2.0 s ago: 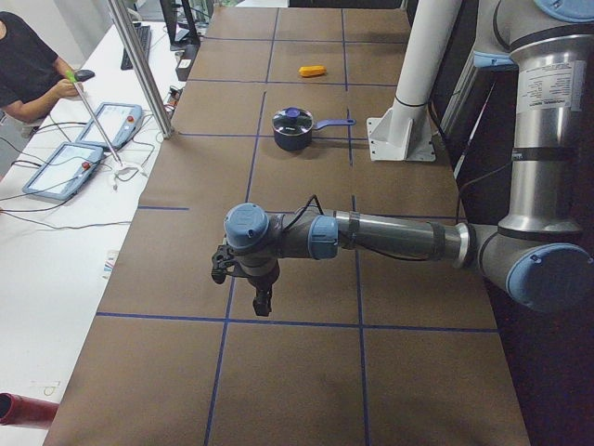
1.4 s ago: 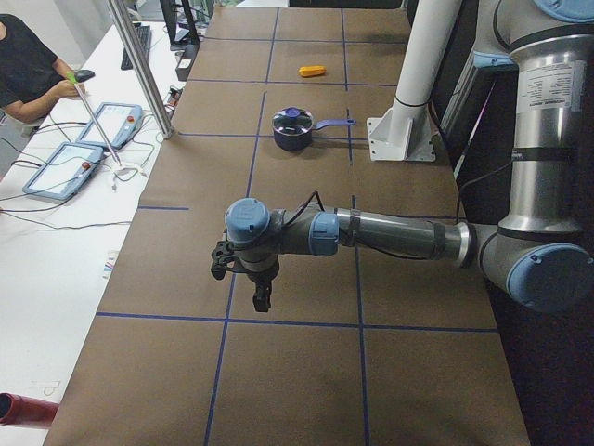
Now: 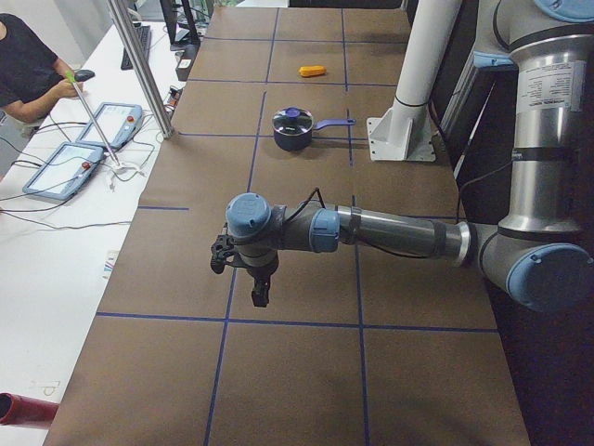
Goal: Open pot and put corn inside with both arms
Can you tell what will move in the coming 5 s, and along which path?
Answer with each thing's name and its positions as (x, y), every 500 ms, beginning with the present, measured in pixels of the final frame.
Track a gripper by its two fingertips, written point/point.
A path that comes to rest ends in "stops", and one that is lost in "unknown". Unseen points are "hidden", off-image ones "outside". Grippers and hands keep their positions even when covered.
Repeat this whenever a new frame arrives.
robot's left gripper: (266, 301)/(271, 269) (265, 295)/(271, 264) (263, 279)/(272, 248) (263, 223)/(273, 198) (276, 155)/(282, 134) (289, 126)/(294, 110) (289, 114)/(291, 100) (288, 117)/(289, 103) (290, 121)/(291, 107) (292, 121)/(293, 109) (289, 114)/(290, 104)

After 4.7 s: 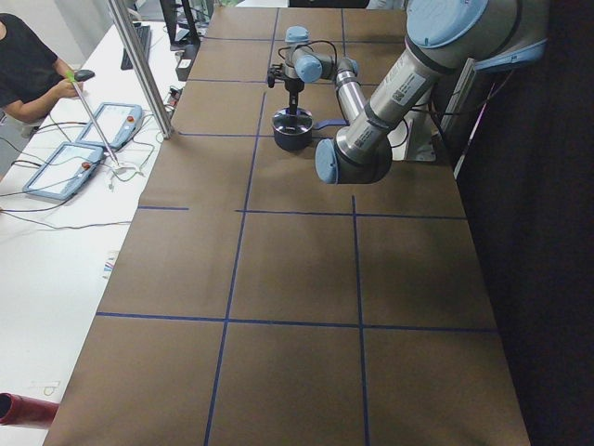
glass lid with blue knob: (292, 119) (294, 140) (295, 161) (296, 182) (296, 186) stops
robot's left gripper: (292, 119)/(293, 110) (287, 117)/(288, 106) (289, 155)/(292, 144) (294, 181)/(297, 169) (295, 189)/(298, 178) (295, 188)/(298, 174) (286, 185)/(290, 166) (280, 206)/(286, 185) stops
robot's right gripper: (313, 7)/(309, 1) (313, 7)/(309, 1) (313, 7)/(309, 1) (313, 7)/(309, 2) (313, 9)/(309, 4) (313, 13)/(308, 8) (309, 20)/(306, 15) (309, 44)/(307, 38) (314, 64)/(312, 57) (317, 73)/(313, 64) (314, 77)/(312, 71)

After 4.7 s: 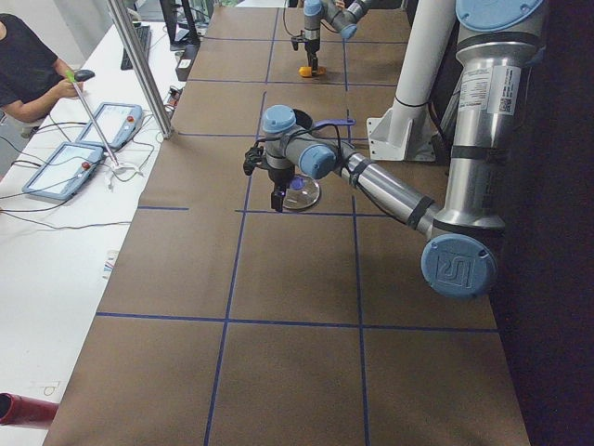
yellow corn cob: (312, 71) (312, 71) (306, 82) (302, 92) hidden hidden hidden hidden hidden (293, 132) (293, 132)
robot's left gripper: (279, 211)/(286, 189) (280, 211)/(287, 190) (279, 211)/(286, 189) (280, 212)/(286, 191) (279, 213)/(286, 191) (279, 213)/(286, 191) (279, 220)/(286, 198) (270, 244)/(281, 221) (263, 279)/(277, 251) (266, 295)/(277, 264) (271, 307)/(281, 275)
robot's right gripper: (315, 76)/(312, 68) (313, 76)/(312, 72) (306, 79)/(305, 76) (301, 100)/(302, 97) (298, 116)/(299, 113) (296, 121)/(298, 116) (296, 98)/(300, 91) (295, 45)/(296, 39) (309, 14)/(306, 8) (311, 5)/outside (311, 6)/outside

